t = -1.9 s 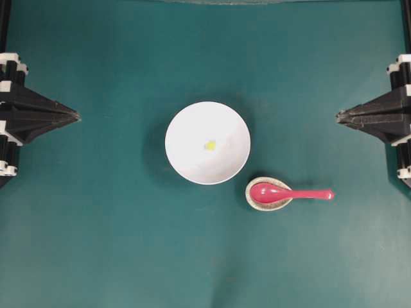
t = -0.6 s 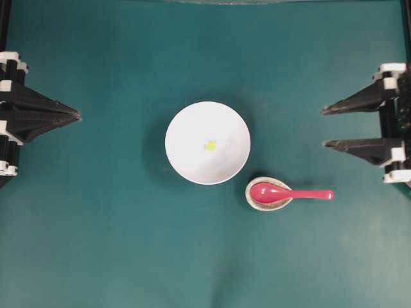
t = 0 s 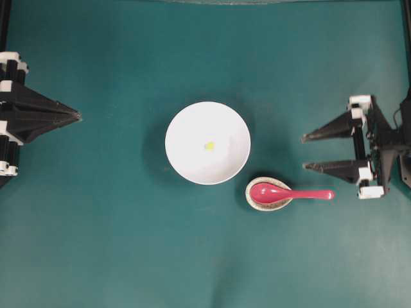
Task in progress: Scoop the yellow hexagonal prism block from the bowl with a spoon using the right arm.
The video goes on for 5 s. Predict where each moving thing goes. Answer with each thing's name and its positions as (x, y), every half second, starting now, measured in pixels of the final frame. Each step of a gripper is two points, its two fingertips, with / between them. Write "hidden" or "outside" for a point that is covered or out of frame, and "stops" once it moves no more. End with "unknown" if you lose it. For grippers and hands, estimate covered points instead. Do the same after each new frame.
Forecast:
red spoon: (289, 193) (289, 193) (289, 193) (289, 193) (289, 193) (289, 193) (289, 194) (289, 193) (286, 184) (274, 168) (261, 157)
robot's right gripper: (313, 172)/(308, 130) (311, 194)/(307, 154) (307, 213)/(304, 174) (306, 212)/(304, 173) (306, 212)/(305, 175) (306, 209)/(305, 179) (306, 209)/(305, 180) (306, 205)/(305, 183) (308, 200)/(307, 177) (292, 180)/(292, 157) (278, 169)/(276, 146)

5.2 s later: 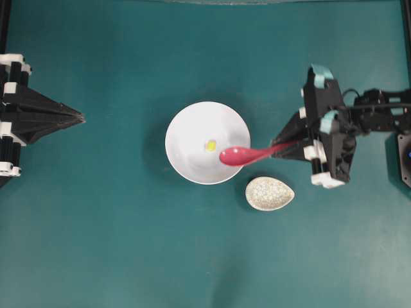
red spoon: (255, 153) (243, 148) (234, 143) (234, 141) (234, 146) (232, 147) (221, 142) (211, 139) (209, 137) (209, 134) (218, 136)
yellow hexagonal block: (210, 146) (210, 146) (210, 146) (210, 146) (210, 146) (208, 145) (198, 143) (184, 138) (181, 135) (185, 133) (193, 134)
robot's right gripper: (276, 161)/(274, 138) (268, 155)/(265, 132) (248, 147)/(250, 126) (250, 152)/(251, 130) (250, 151)/(251, 129) (247, 152)/(248, 131) (231, 146)/(232, 125) (219, 143)/(221, 121) (221, 142)/(223, 121) (222, 142)/(223, 120) (230, 148)/(231, 125)

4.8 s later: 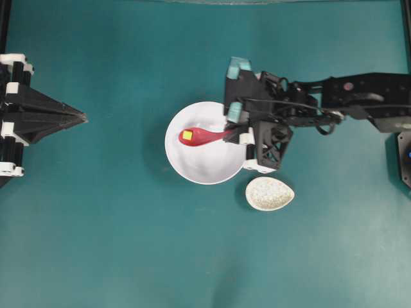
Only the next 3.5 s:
red spoon: (213, 136) (224, 135) (227, 132) (231, 129) (233, 126) stops
yellow hexagonal block: (187, 135) (200, 134) (202, 131) (204, 129) stops
robot's right gripper: (226, 145)/(228, 123) (241, 146)/(241, 123) (249, 142)/(248, 117) (250, 139)/(249, 113) stops

